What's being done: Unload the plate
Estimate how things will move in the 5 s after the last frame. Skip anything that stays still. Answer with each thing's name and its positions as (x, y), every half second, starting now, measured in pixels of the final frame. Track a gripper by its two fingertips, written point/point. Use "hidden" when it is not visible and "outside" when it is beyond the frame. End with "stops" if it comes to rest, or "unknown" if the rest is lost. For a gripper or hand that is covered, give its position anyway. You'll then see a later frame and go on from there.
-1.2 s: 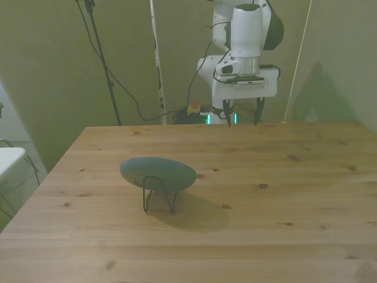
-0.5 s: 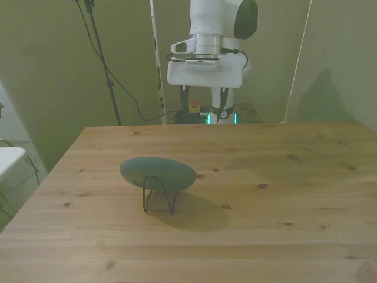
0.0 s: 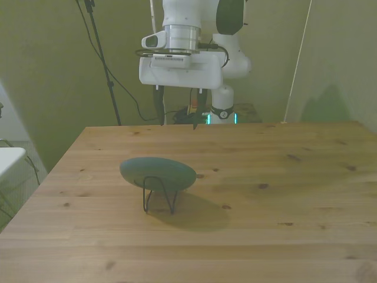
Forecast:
teal plate: (158, 174) (158, 174) (158, 174) (158, 174) (158, 174) (158, 174) (158, 174) (154, 175) (144, 177) (167, 173) (191, 170)
gripper: (162, 124)/(192, 127) (146, 131)/(173, 138) (134, 144)/(160, 154) (145, 151)/(169, 159) (147, 157)/(170, 164) (147, 163)/(170, 170) (150, 165)/(169, 171) (154, 165)/(165, 168) (158, 163)/(159, 163) (170, 120)/(170, 120) (240, 131)/(240, 131)

